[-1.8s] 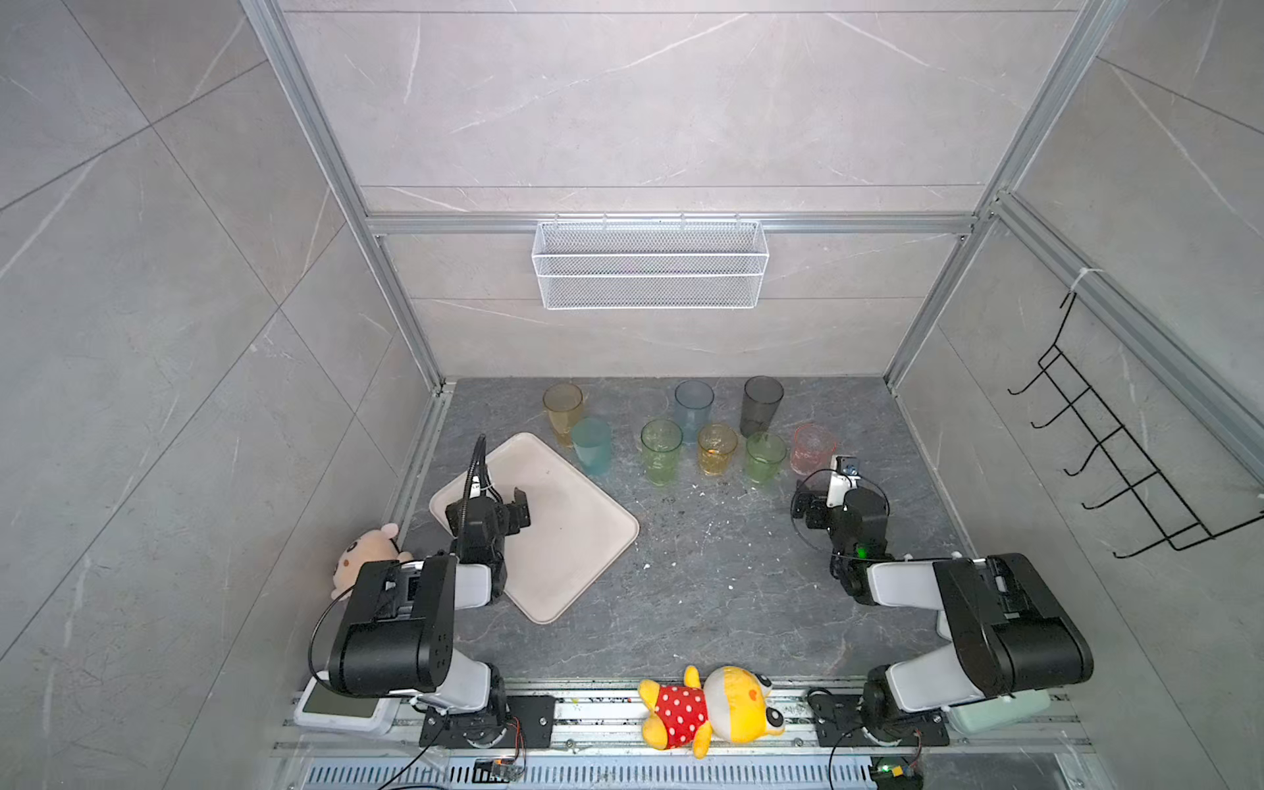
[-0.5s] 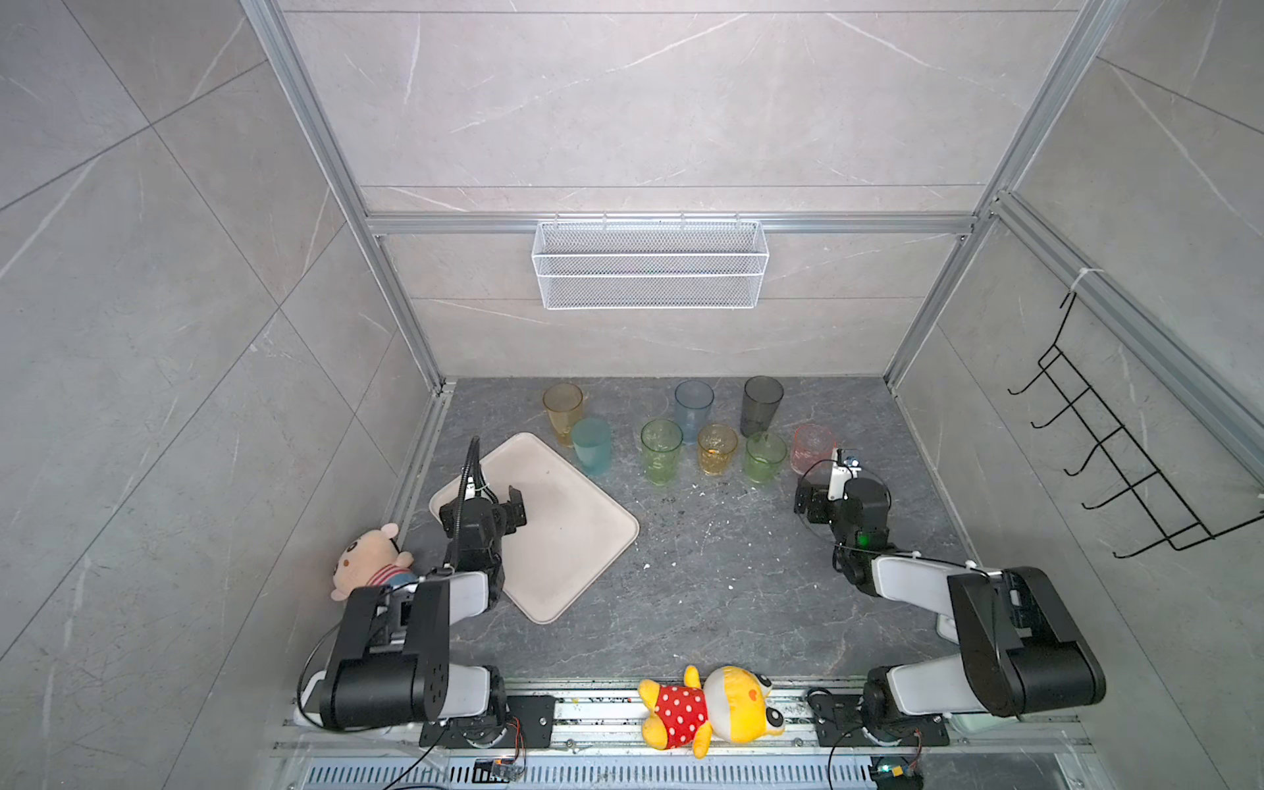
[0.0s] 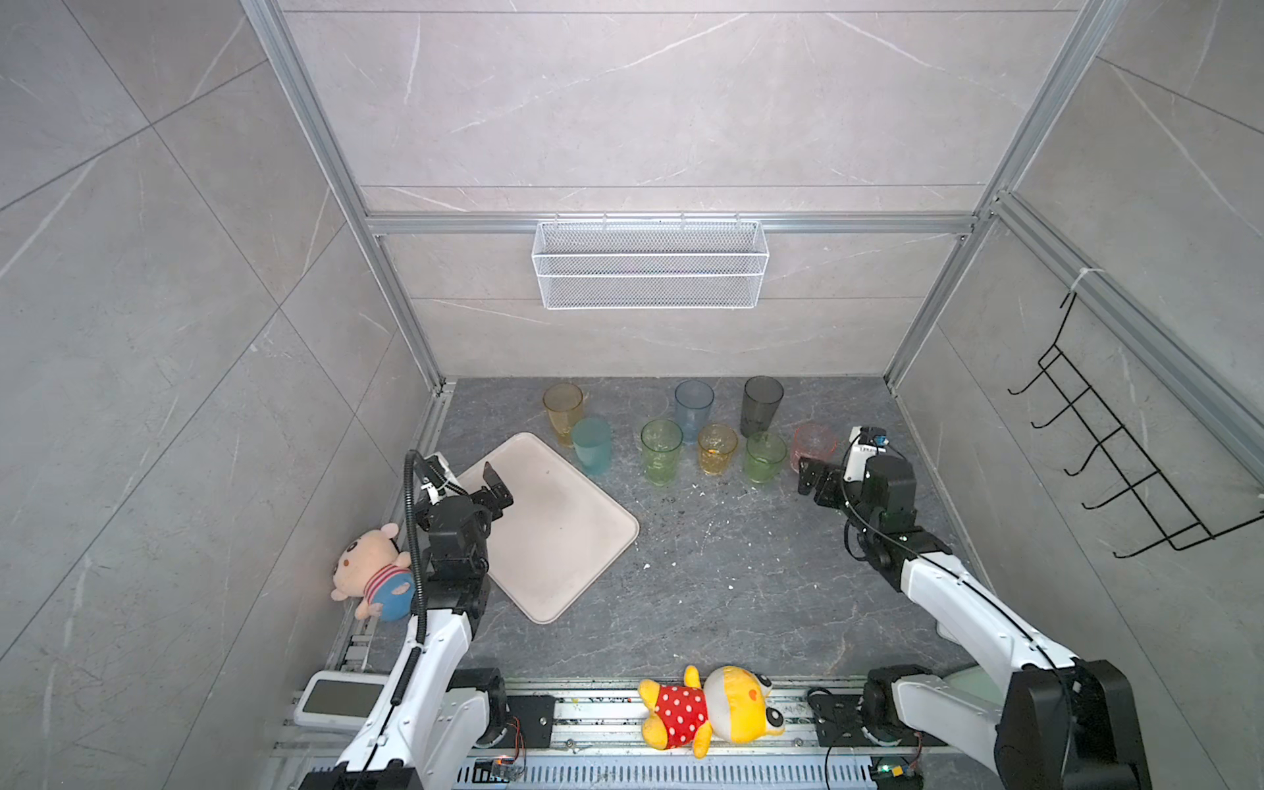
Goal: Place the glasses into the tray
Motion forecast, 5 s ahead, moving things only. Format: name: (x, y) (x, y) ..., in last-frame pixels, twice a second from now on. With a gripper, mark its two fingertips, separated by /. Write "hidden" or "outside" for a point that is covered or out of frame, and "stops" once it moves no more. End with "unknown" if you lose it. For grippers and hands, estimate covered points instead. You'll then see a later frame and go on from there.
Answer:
beige rectangular tray: (533, 527) (533, 527) (533, 527) (533, 527) (533, 527) (533, 527) (534, 527) (540, 530) (555, 540) (573, 553) (593, 561)
robot's left gripper: (437, 489)/(488, 465) (466, 507)/(510, 481) (466, 515)/(510, 487) (459, 511)/(504, 483) (459, 516)/(504, 487) stops
robot's right gripper: (799, 459)/(844, 469) (743, 481)/(775, 494) (620, 537)/(669, 528) (570, 579)/(621, 560) (567, 581)/(617, 565) (576, 578)/(623, 565) (581, 578)/(626, 566) (591, 578)/(625, 569) (633, 570)/(649, 567) (665, 567)/(675, 566) (694, 559)/(698, 559)

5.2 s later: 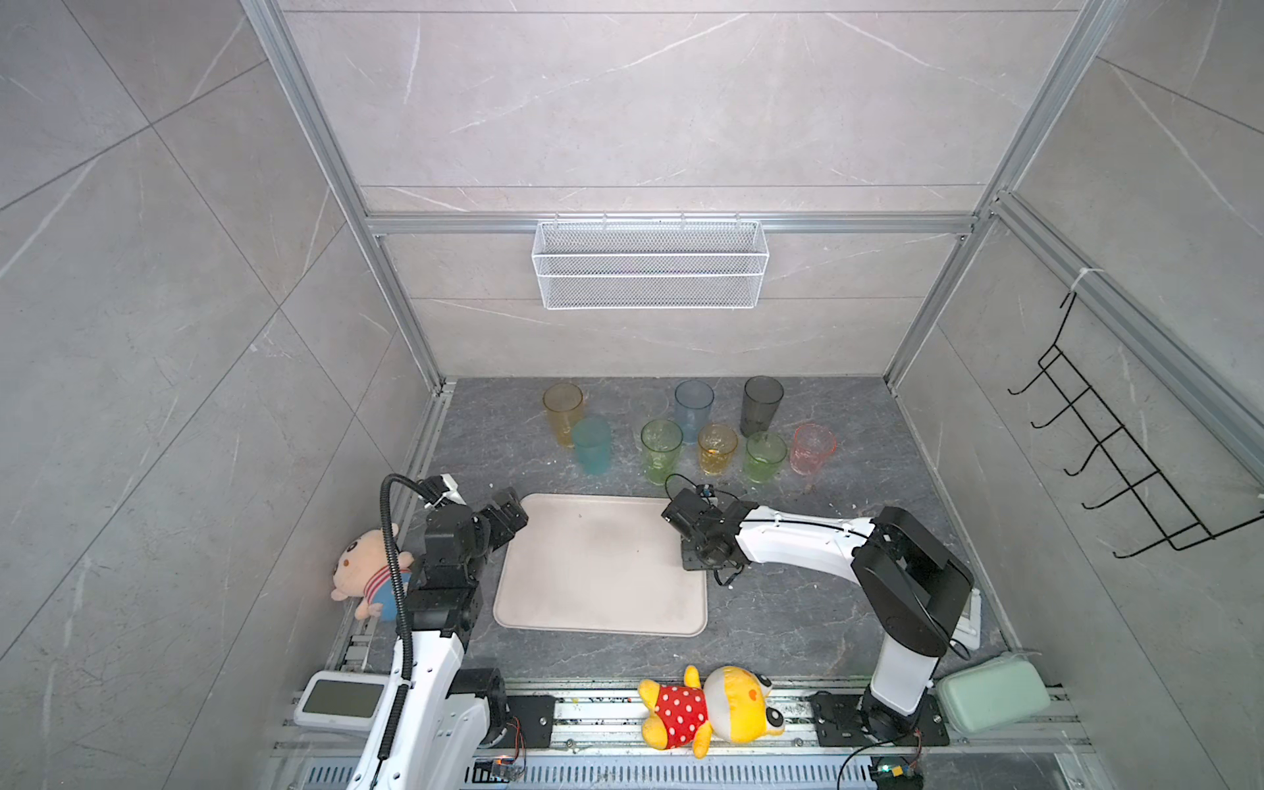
beige rectangular tray: (602, 565) (629, 565) (649, 565) (664, 566) stops
robot's left gripper: (470, 519)/(512, 491) (471, 520)/(513, 493) (471, 519)/(513, 492) (473, 519)/(514, 492) (475, 519)/(516, 492) (477, 520)/(517, 493) (474, 507)/(515, 480) (475, 492)/(516, 466) (497, 460)/(536, 434) (499, 421)/(538, 395) (504, 405)/(540, 382)
robot's right gripper: (703, 554)/(706, 554) (726, 548)/(728, 548) (744, 546)/(746, 546) (761, 552)/(763, 552) (764, 554)/(772, 554) (759, 539)/(778, 539) (745, 498)/(765, 498) (711, 462)/(739, 456) (702, 474)/(732, 464) (676, 492)/(708, 474) (657, 504)/(693, 478)

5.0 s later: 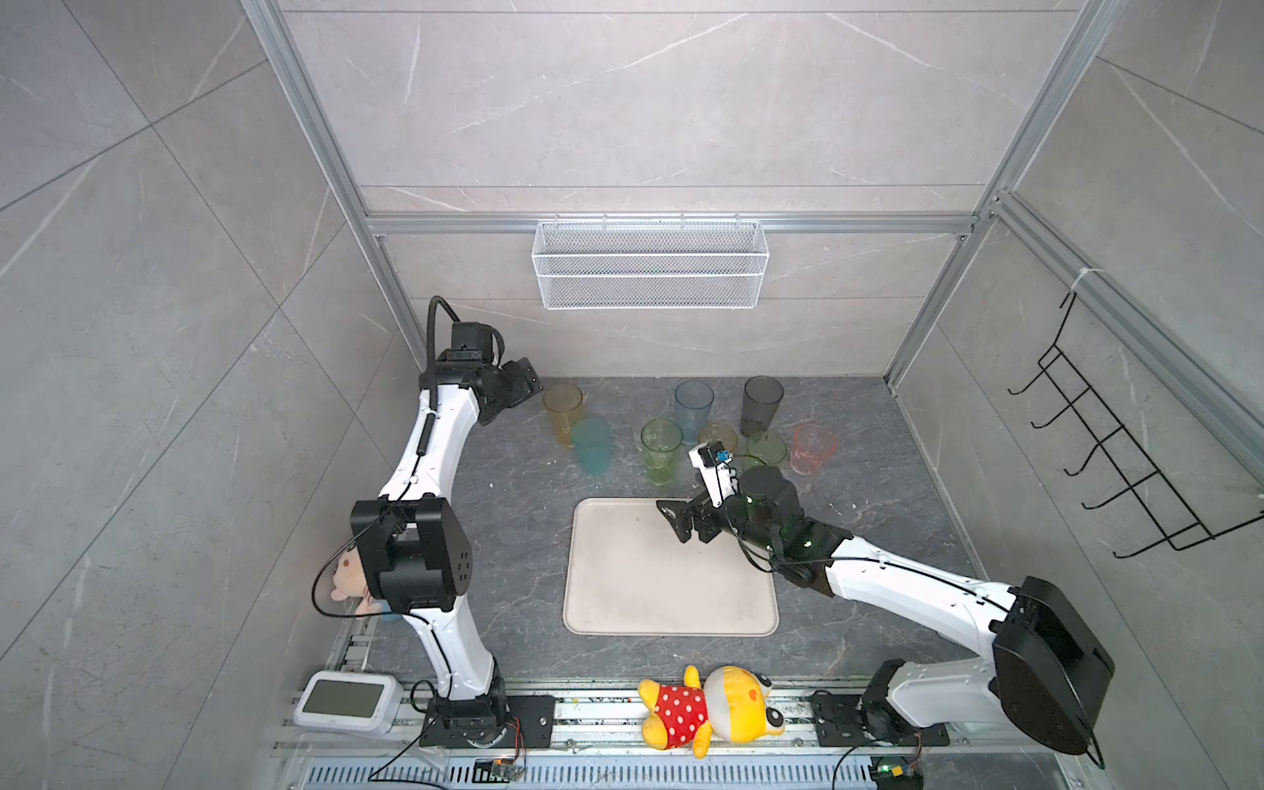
tall amber glass: (565, 413) (565, 413) (565, 413) (565, 413) (567, 413) (569, 411) (558, 406) (544, 409) (554, 435) (582, 459) (595, 485)
robot's left gripper: (504, 405)/(540, 382) (520, 410)/(549, 393) (542, 404)/(562, 394) (547, 407)/(558, 402) (548, 407)/(554, 405) (549, 409)/(552, 408) (539, 410)/(542, 408) (518, 407)/(521, 406) (525, 434)/(528, 433) (558, 450)/(561, 449) (573, 479)/(576, 479)
robot's right gripper: (657, 504)/(693, 478) (649, 513)/(686, 485) (645, 515)/(682, 486) (644, 518)/(680, 489) (641, 518)/(678, 488) (639, 519)/(675, 490) (639, 522)/(675, 492) (640, 520)/(677, 491) (645, 512)/(684, 484) (657, 499)/(700, 476) (682, 479)/(730, 467)

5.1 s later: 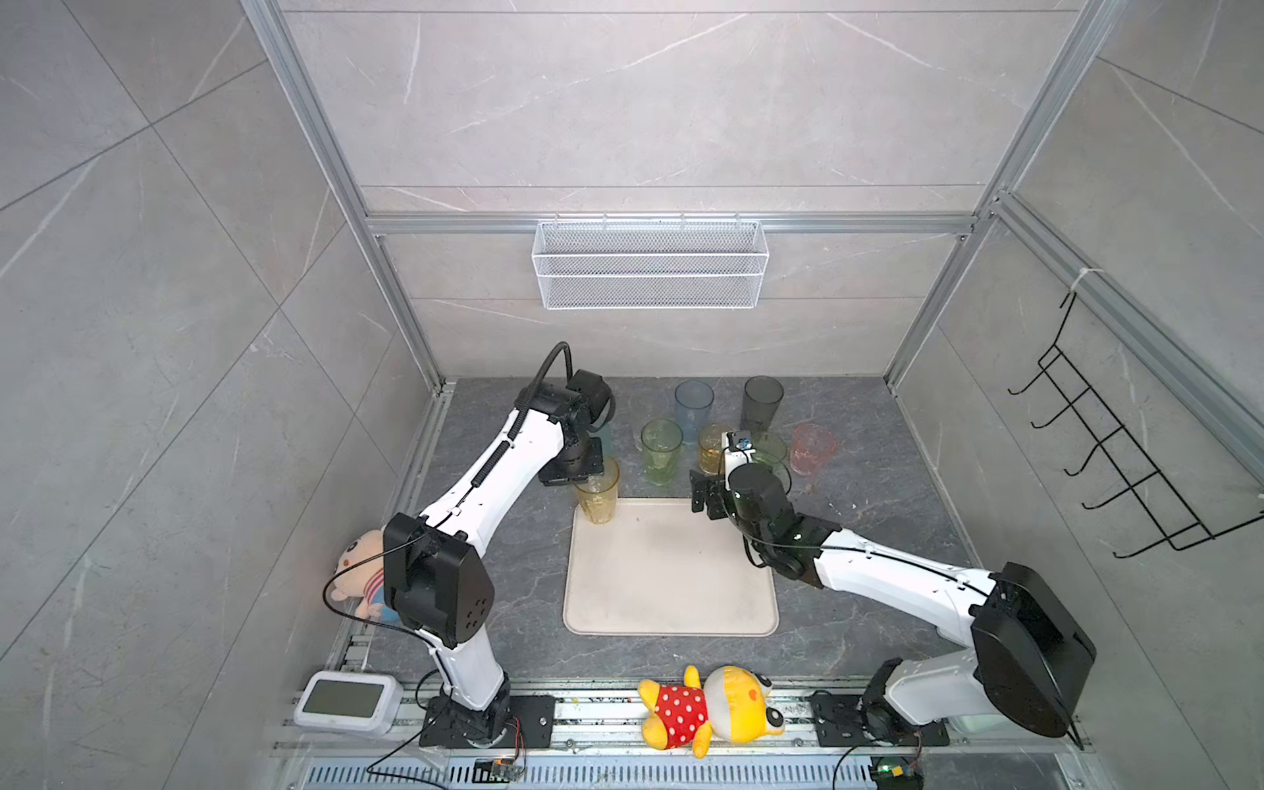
robot's left gripper: (574, 481)/(577, 480) (577, 486)/(581, 486) (580, 489)/(583, 489) (578, 490)/(584, 489) (571, 489)/(590, 487) (567, 473)/(591, 469) (564, 430)/(592, 426) (579, 403)/(607, 398) (602, 398)/(627, 392) (617, 394)/(641, 386) (624, 405)/(646, 397)

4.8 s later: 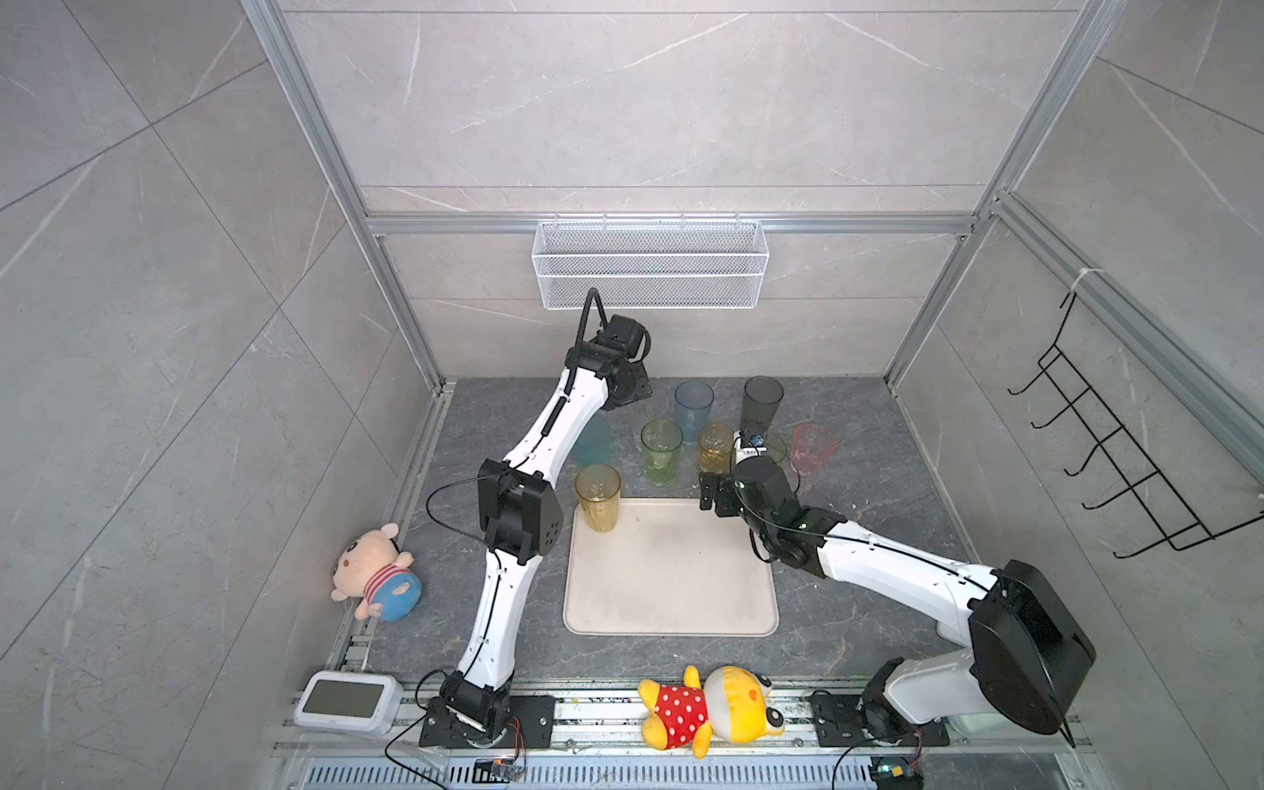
clear glass: (644, 411) (644, 411) (644, 411) (644, 411) (646, 411) (647, 406) (644, 398) (636, 401) (622, 415) (614, 439) (613, 481)
robot's left gripper: (621, 397)/(643, 389) (627, 410)/(647, 402) (630, 411)/(645, 406) (633, 410)/(642, 407) (634, 412)/(638, 411) (630, 411)/(632, 410) (624, 389)/(627, 389) (613, 396)/(617, 396) (594, 411)/(598, 411) (575, 435)/(579, 435) (587, 478)/(591, 478)

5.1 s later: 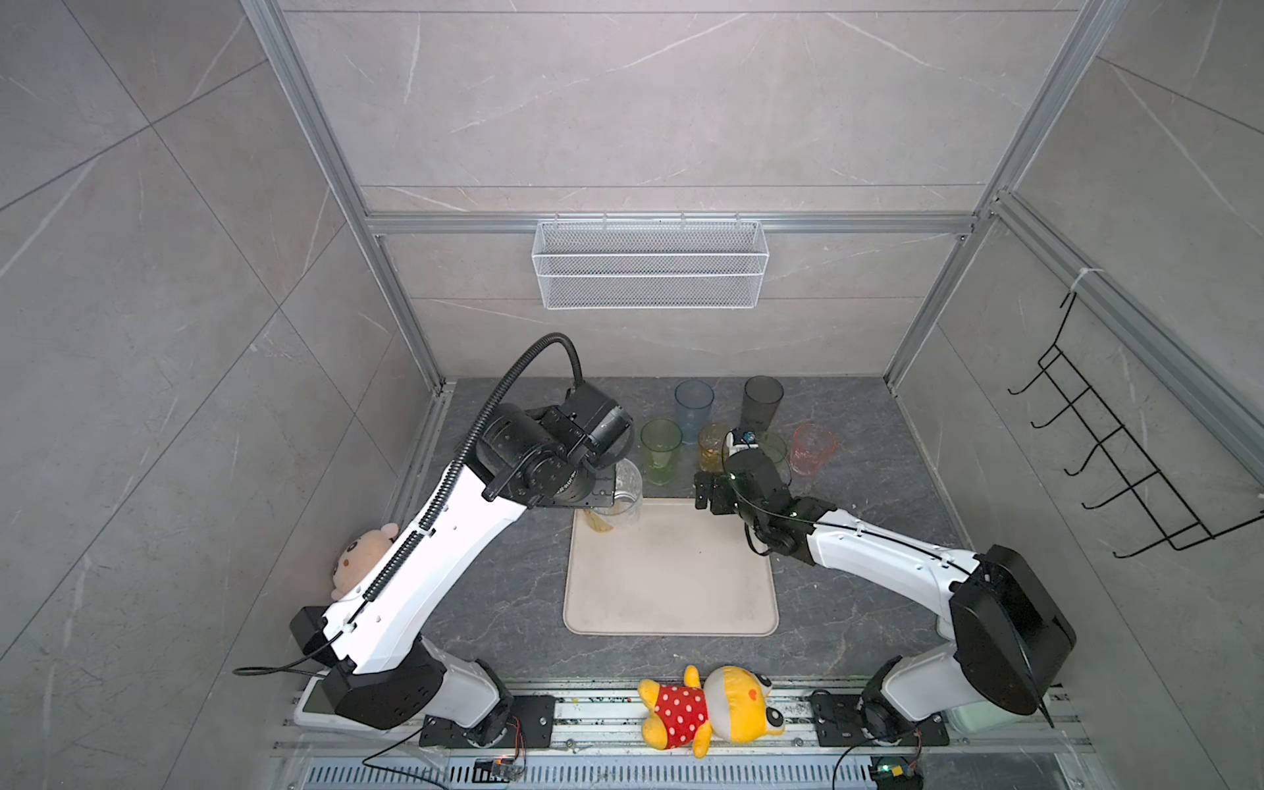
clear glass: (614, 492) (600, 525) (595, 539) stops
robot's left gripper: (585, 488)/(589, 488) (570, 527)/(574, 527) (566, 542)/(570, 542) (568, 539)/(572, 538) (571, 536)/(574, 535) (571, 534)/(574, 533) (570, 534)/(574, 533) (567, 535)/(579, 533) (564, 518)/(587, 513) (558, 476)/(586, 471) (581, 438)/(610, 434)

